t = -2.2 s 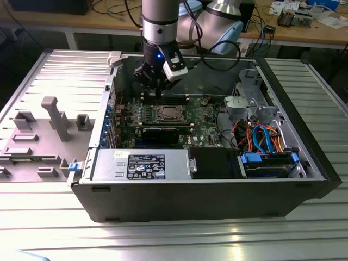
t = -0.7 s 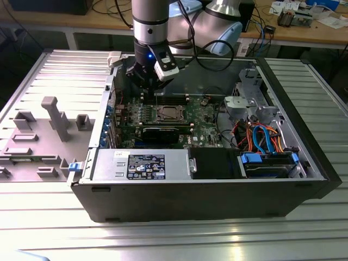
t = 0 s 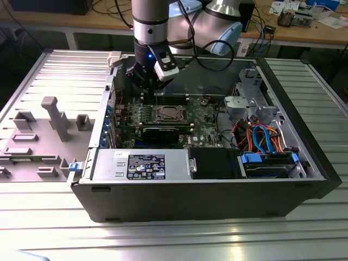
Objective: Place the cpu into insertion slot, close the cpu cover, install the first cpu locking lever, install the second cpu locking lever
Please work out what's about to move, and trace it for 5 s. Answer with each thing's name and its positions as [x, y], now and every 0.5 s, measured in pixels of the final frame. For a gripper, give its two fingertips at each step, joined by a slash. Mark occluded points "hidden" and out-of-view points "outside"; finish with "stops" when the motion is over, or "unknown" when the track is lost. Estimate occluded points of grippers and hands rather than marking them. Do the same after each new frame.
metal cpu locking lever: [157, 100] [157, 100] [157, 100] [157, 100] [157, 100] [157, 100] [157, 100] [158, 99] [162, 100] [167, 101] [167, 101]
gripper: [151, 99]/[151, 99] [151, 99]/[151, 99] [151, 98]/[151, 98] [151, 97]/[151, 97] [151, 96]/[151, 96] [151, 95]/[151, 95] [152, 94]/[152, 94] [156, 94]/[156, 94] [159, 94]/[159, 94] stops

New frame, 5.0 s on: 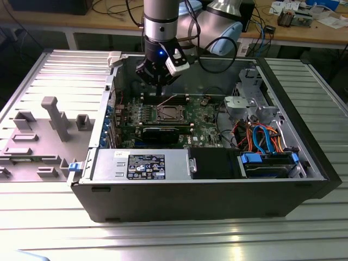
gripper: [159, 95]/[159, 95] [160, 95]/[159, 95] [161, 95]/[161, 95] [161, 95]/[161, 95] [161, 96]/[161, 96] [161, 96]/[161, 96] [164, 97]/[164, 97] [165, 97]/[165, 97] [167, 98]/[166, 98] stops

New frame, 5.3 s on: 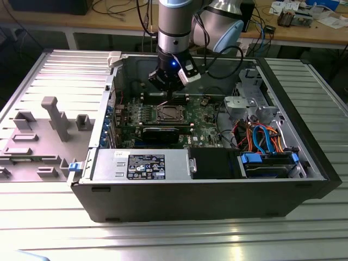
gripper: [169, 99]/[168, 99] [170, 100]/[170, 100] [171, 101]/[171, 101] [172, 102]/[172, 102] [173, 102]/[173, 102] stops

